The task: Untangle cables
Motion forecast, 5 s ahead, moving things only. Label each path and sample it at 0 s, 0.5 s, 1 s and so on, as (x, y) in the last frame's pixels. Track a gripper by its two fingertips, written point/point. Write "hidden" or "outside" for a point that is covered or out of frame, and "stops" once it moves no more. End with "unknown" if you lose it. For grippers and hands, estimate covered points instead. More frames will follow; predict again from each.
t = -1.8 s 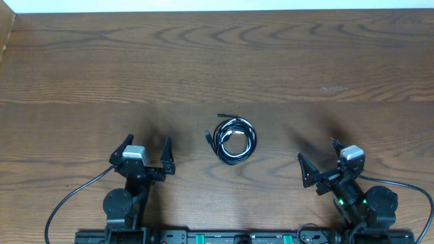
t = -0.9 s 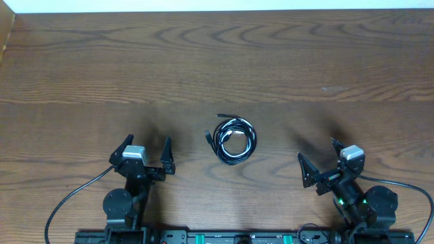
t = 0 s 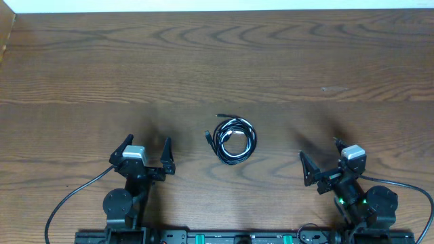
robot's left gripper: (133, 135)/(169, 139) (135, 130)/(172, 137) (145, 102)/(181, 116) (172, 87)/(201, 93) (159, 101)/(193, 105) (166, 97)/(200, 104) (179, 103)/(210, 112) (213, 141)/(235, 155) (214, 135)/(229, 144) (211, 144)/(223, 150) (219, 136)/(230, 142)
robot's right gripper: (302, 153)/(334, 142) (306, 147)/(339, 135) (316, 128)/(354, 115) (315, 95)/(350, 93) (262, 120)/(293, 113) (245, 123)/(275, 118) (244, 116)/(273, 114) (268, 108)/(301, 112) (315, 96)/(352, 106) (318, 96)/(356, 105) (318, 96)/(356, 106)

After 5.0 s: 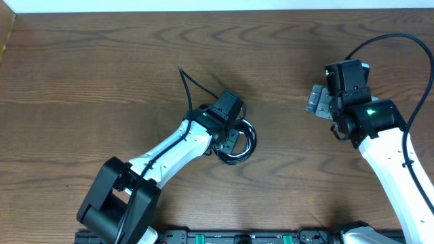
white cable: (235, 138) (235, 138) (235, 139) (238, 140) (240, 131) (235, 126) (223, 123) (216, 111) (209, 125) (205, 127) (202, 128)
long black cable: (235, 140) (235, 140) (235, 140) (238, 142) (240, 128) (241, 109) (238, 87) (230, 76) (220, 112) (222, 121) (223, 130)
short black cable: (233, 142) (233, 142) (234, 142) (237, 144) (239, 130) (237, 113) (230, 97) (219, 88) (207, 122) (203, 122) (200, 123)
robot's left gripper: (219, 136)/(230, 142) (218, 141)/(229, 146) (215, 148)/(226, 152) (223, 145)/(224, 146) (227, 132)/(228, 132) (232, 95)/(233, 96) (233, 71)/(235, 72) (192, 30)/(194, 31) (178, 57)/(214, 66) (177, 72)/(211, 81) (142, 74)/(177, 78)
robot's right gripper: (318, 96)/(356, 106) (318, 98)/(357, 107) (318, 99)/(357, 108) (318, 99)/(357, 108) (317, 101)/(355, 109) (297, 104)/(332, 108) (251, 128)/(281, 114) (250, 126)/(280, 111) (240, 125)/(270, 110) (224, 120)/(252, 105) (213, 118)/(236, 107)

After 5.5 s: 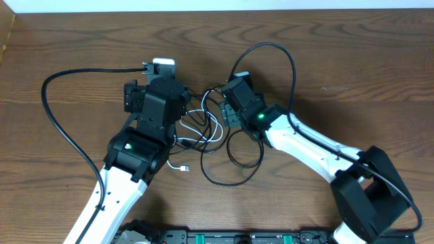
white cable: (198, 129) (198, 129) (204, 127) (230, 125) (244, 126) (245, 126) (247, 129) (246, 128) (240, 118) (192, 100) (166, 87)
long black cable: (224, 140) (225, 140) (234, 141) (300, 100) (312, 97) (309, 98) (308, 100) (308, 103) (311, 106) (309, 120) (309, 127)
short black cable: (197, 123) (197, 123) (198, 123) (222, 128) (234, 131) (234, 131) (234, 131) (234, 131) (233, 130) (211, 122) (199, 117)
robot's left gripper: (138, 81)/(172, 83) (141, 81)/(176, 84) (143, 83)/(177, 88) (150, 84)/(183, 89) (201, 100)/(226, 113) (228, 113)/(244, 132) (239, 99)/(249, 120) (243, 113)/(244, 114) (213, 67)/(214, 68) (116, 47)/(118, 48) (106, 52)/(108, 53)
robot's right gripper: (226, 108)/(250, 103) (238, 112)/(243, 111) (255, 103)/(255, 103) (360, 31)/(360, 31) (363, 33)/(363, 33) (350, 38)/(350, 38) (348, 48)/(348, 48) (343, 52)/(343, 52) (371, 59)/(371, 59) outside (432, 80)/(432, 80)

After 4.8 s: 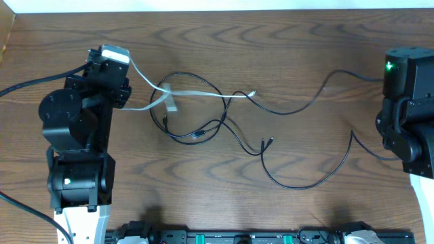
white cable: (167, 90) (168, 91) (170, 85) (175, 80) (192, 110) (199, 120) (191, 78) (190, 89) (187, 89) (184, 91) (176, 97)
long black cable: (309, 127) (297, 127) (292, 127) (300, 126) stops
robot's left gripper: (104, 49)/(106, 49) (117, 59)/(119, 59) (125, 54)/(127, 55) (155, 43)/(157, 45) (174, 66)/(175, 68) (183, 57)/(184, 59) (186, 45)/(187, 46) (184, 44)/(185, 45) stops
robot's right gripper: outside (394, 70)/(394, 70) (293, 82)/(329, 73) (274, 102)/(301, 91) (253, 114)/(277, 101) (244, 118)/(267, 103) (216, 125)/(237, 104) (195, 97)/(217, 71) (176, 104)/(196, 74) (172, 108)/(190, 78) (182, 91)/(182, 91)

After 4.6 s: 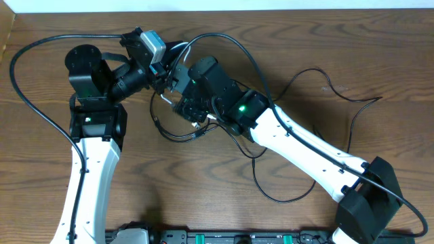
white cable: (183, 91) (173, 99) (200, 86) (282, 73) (385, 80) (423, 90) (421, 100) (420, 108) (419, 116) (416, 119) (412, 119)
robot's left gripper: (184, 44)/(185, 45) (182, 42)/(186, 47) (169, 30)/(191, 54) (146, 41)/(175, 56) (146, 51)/(173, 64) (146, 54)/(173, 66) (147, 58)/(174, 70) (148, 62)/(174, 73) stops
robot's right gripper: (176, 102)/(187, 83) (185, 88)/(185, 88) (239, 56)/(239, 56) (381, 15)/(381, 15) outside outside outside outside (430, 90)/outside (392, 78)/(421, 96) (392, 98)/(412, 120)

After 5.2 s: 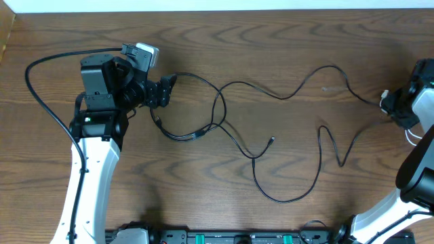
white cable: (410, 119) (410, 119) (410, 119) (409, 118) (411, 120) (417, 114) hidden hidden (422, 66) (424, 87) (424, 91)
robot's right gripper: (396, 114)/(398, 117) (392, 107)/(405, 119) (393, 105)/(406, 117) (403, 107)/(404, 107) (415, 98)/(415, 98) outside outside outside outside outside (413, 83)/outside

